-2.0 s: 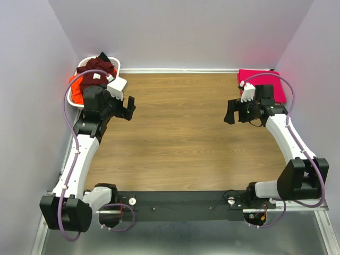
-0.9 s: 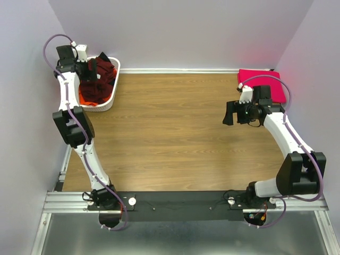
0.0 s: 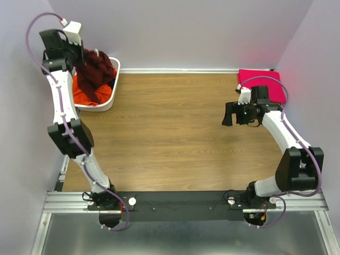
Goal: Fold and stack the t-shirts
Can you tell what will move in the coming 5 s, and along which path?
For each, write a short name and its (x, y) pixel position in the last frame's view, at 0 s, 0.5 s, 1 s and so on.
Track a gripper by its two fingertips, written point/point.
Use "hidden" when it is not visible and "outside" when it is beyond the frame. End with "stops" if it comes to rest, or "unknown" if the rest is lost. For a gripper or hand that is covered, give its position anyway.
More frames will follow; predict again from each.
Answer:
maroon t-shirt: (95, 73) (107, 57) (132, 80) (156, 103) (175, 122) (175, 122) (179, 123) (183, 125) (181, 129) (178, 133) (177, 134)
robot's left gripper: (84, 54)/(84, 54) (100, 5)/(100, 5) (133, 47)/(147, 60) (127, 84)/(139, 95) (146, 125)/(154, 138) (157, 125)/(163, 140) (171, 133)/(174, 142) (183, 116)/(183, 116) (139, 119)/(139, 119) (116, 115)/(125, 118) (136, 112)/(143, 118)
robot's right gripper: (223, 123)/(237, 121) (223, 123)/(237, 121) (223, 123)/(237, 121) (220, 123)/(233, 122) (210, 112)/(221, 111) (202, 112)/(208, 112) (213, 113)/(213, 113) (255, 86)/(255, 86) (210, 75)/(210, 75) (185, 107)/(197, 103) (226, 134)/(236, 132)

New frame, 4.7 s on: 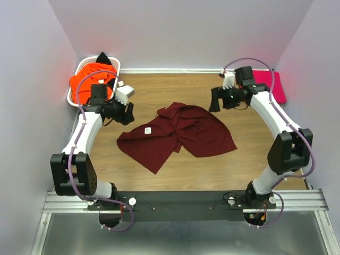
maroon t-shirt: (177, 134) (177, 134) (175, 135) (172, 137) (168, 139) (166, 140) (166, 140) (166, 140) (175, 109) (184, 78) (188, 81)
robot's left gripper: (126, 113)/(134, 119) (139, 117)/(146, 123) (137, 121)/(144, 126) (134, 131)/(139, 136) (123, 118)/(128, 123) (158, 103)/(165, 109) (155, 114)/(158, 118) (156, 112)/(156, 112) (125, 52)/(125, 52) (105, 30)/(105, 30) (53, 51)/(53, 51)
robot's right gripper: (209, 111)/(221, 108) (228, 143)/(237, 141) (232, 148)/(237, 147) (240, 148)/(240, 148) (246, 145)/(246, 145) (244, 145)/(244, 145) (244, 145)/(244, 145) (244, 145)/(244, 145) (262, 96)/(262, 96) (288, 42)/(288, 42) outside

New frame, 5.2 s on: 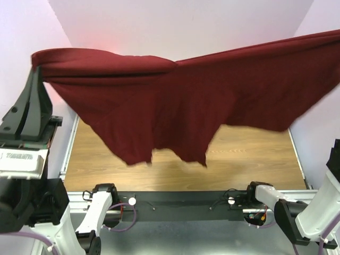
maroon t-shirt: (189, 91) (202, 141) (189, 157) (187, 148) (186, 144) (186, 143) (186, 143) (181, 141) (179, 141) (181, 143) (181, 143)
robot's left gripper: (30, 62)/(30, 62) (96, 74)/(96, 74) (128, 106)/(128, 106) (131, 86)/(131, 86) (129, 73)/(136, 77) (130, 115)/(135, 120) (129, 137)/(133, 142) (121, 132)/(125, 137) (119, 121)/(124, 127) (123, 137)/(127, 143) (128, 132)/(131, 139)
robot's right gripper: outside (287, 67)/(287, 67) (244, 107)/(244, 107) (237, 93)/(237, 93) (231, 90)/(243, 86) (236, 106)/(248, 100) (238, 134)/(248, 128) (240, 140)/(249, 134) (240, 141)/(247, 136) (244, 155)/(247, 152) (243, 144)/(249, 140)

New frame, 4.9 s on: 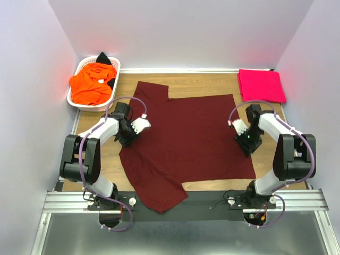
robot's left gripper: (126, 139)/(129, 145) (135, 83)/(142, 92) (136, 70)/(144, 76) (137, 72)/(145, 78) (138, 74)/(146, 79) (138, 77)/(146, 81) (138, 79)/(146, 83) (138, 79)/(146, 83) (137, 77)/(145, 81) (134, 81)/(143, 84) (135, 82)/(143, 85)
robot's right gripper: (246, 156)/(251, 152) (231, 101)/(238, 98) (227, 92)/(232, 91) (226, 94)/(231, 93) (228, 94)/(228, 94) (227, 95)/(230, 94) (228, 94)/(234, 94) (229, 94)/(234, 94) (230, 96)/(232, 95) stops

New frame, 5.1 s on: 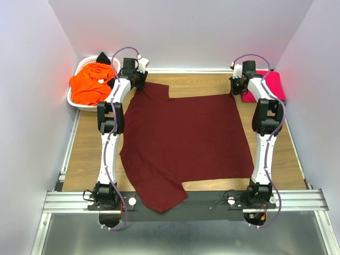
maroon t-shirt: (181, 143) (181, 143) (181, 142) (181, 142) (181, 144) (181, 147) (181, 150) (182, 152) stops
robot's left gripper: (137, 83)/(143, 85) (142, 83)/(142, 83) (141, 70)/(141, 70) (139, 81)/(139, 81) (135, 87)/(135, 87) (134, 97)/(134, 97) (136, 112)/(136, 112) (136, 122)/(136, 122) (135, 123)/(135, 123) (137, 130)/(137, 130) (135, 130)/(137, 134)
robot's right gripper: (229, 96)/(229, 96) (229, 96)/(229, 96) (229, 97)/(229, 97) (233, 95)/(233, 95) (235, 99)/(235, 99) (237, 100)/(237, 100) (238, 103)/(238, 103) (238, 107)/(238, 107) (238, 112)/(238, 112) (238, 117)/(238, 117) (238, 118)/(246, 114)

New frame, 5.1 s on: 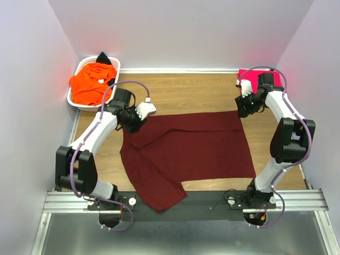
maroon t-shirt: (182, 153) (182, 153) (182, 153) (182, 153) (182, 153) (182, 153) (182, 153) (182, 153) (182, 153) (182, 153) (178, 136)
robot's left gripper: (136, 126)/(139, 131) (144, 125)/(147, 129) (151, 124)/(154, 128) (157, 128)/(157, 128) (162, 132)/(162, 132) (168, 143)/(169, 145) (147, 132)/(149, 134) (145, 153)/(145, 155) (145, 138)/(146, 139) (135, 128)/(136, 128) (132, 107)/(133, 108)
robot's right gripper: (238, 116)/(245, 112) (236, 121)/(239, 120) (236, 126)/(240, 124) (237, 126)/(240, 124) (237, 126)/(240, 124) (237, 125)/(241, 123) (237, 125)/(241, 123) (237, 124)/(241, 123) (237, 124)/(240, 122) (233, 122)/(236, 121) (231, 108)/(234, 107)

